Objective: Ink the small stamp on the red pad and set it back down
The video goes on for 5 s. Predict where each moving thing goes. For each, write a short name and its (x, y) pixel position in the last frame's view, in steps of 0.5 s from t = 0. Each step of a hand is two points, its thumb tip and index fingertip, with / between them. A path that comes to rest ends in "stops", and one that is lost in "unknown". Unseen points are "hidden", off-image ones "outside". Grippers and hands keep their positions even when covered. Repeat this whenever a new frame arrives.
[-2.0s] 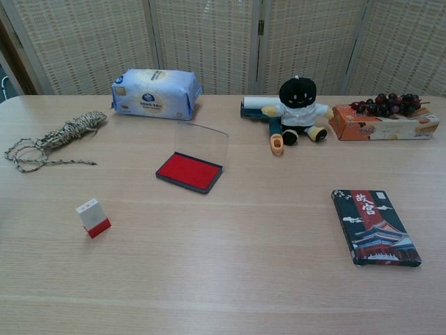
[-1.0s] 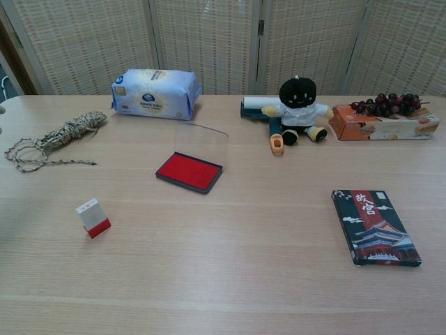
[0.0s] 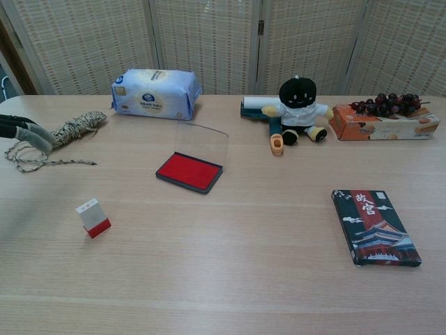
small white and red stamp: (93, 218) (93, 218) (93, 218) (93, 218) (93, 218) (93, 218) (93, 218) (92, 219) (90, 219) (92, 214) (109, 194)
five-fingered robot hand: (0, 181)/(49, 152) (15, 191)/(69, 164) (29, 217)/(82, 186) (44, 221)/(95, 190) (60, 225)/(107, 196) (71, 227)/(109, 203) (78, 224)/(108, 208) (79, 221)/(102, 211) (77, 218)/(99, 209) (79, 213)/(101, 203) (96, 191)/(117, 184)

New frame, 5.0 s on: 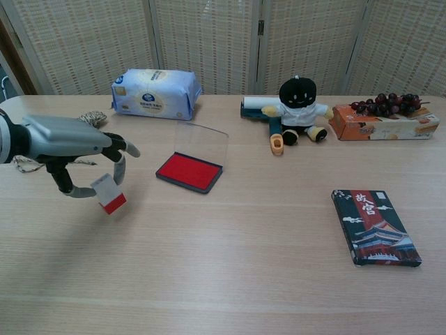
small white and red stamp: (109, 194) (132, 170) (148, 164) (163, 157) (174, 156) (180, 157) (181, 160) (179, 160) (177, 162) (175, 163) (167, 158)
five-fingered robot hand: (96, 191)/(117, 184) (122, 167)/(140, 161) (138, 161)/(156, 156) (155, 153)/(171, 149) (166, 151)/(180, 148) (174, 152)/(188, 149) (174, 155)/(189, 151) (171, 156)/(186, 152) (169, 159)/(184, 154) (168, 162)/(183, 157) (159, 156)/(175, 151)

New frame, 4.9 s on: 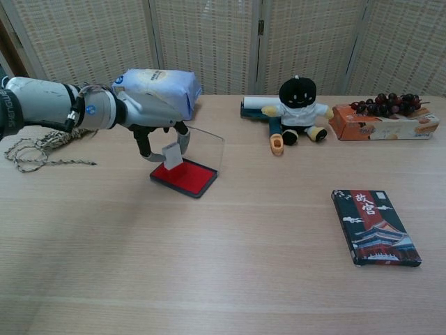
small white and red stamp: (174, 161) (142, 147) (93, 144) (90, 158) (89, 169) (88, 178) (89, 184) (91, 187) (94, 185) stops
five-fingered robot hand: (166, 158)/(181, 154) (133, 144)/(151, 139) (82, 144)/(102, 133) (81, 160)/(98, 149) (79, 170)/(96, 160) (78, 179)/(94, 169) (79, 185)/(95, 174) (82, 188)/(98, 178) (81, 190)/(95, 172) (56, 165)/(76, 139) outside

